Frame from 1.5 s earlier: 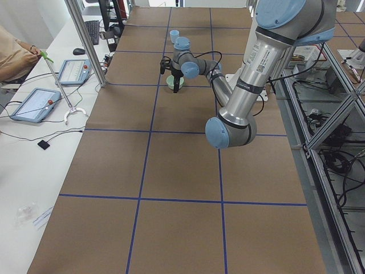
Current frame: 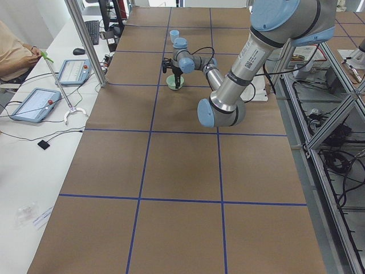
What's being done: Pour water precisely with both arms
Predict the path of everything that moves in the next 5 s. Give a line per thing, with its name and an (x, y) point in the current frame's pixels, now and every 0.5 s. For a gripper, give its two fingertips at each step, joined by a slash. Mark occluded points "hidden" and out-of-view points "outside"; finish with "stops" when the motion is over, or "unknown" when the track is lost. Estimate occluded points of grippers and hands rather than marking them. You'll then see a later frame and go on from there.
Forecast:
light green bowl: (175, 83) (175, 83) (175, 80) (174, 77) (171, 92) (167, 109) (167, 122) (167, 136) (167, 149) hidden hidden
robot's left gripper: (177, 89)/(176, 84) (177, 90)/(177, 86) (177, 89)/(177, 87) (175, 83)/(175, 83) (165, 90)/(165, 89) (162, 113)/(162, 113) (163, 134)/(163, 134) (163, 146)/(163, 145) (157, 155)/(161, 150) (143, 161)/(153, 147) (127, 173)/(139, 157)

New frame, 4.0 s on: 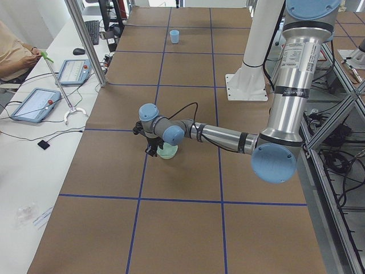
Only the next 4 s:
robot's left gripper: (155, 156)/(161, 149) (142, 161)/(152, 148) (126, 175)/(139, 159) (139, 205)/(148, 185) (149, 215)/(156, 193) (152, 216)/(158, 194) stops

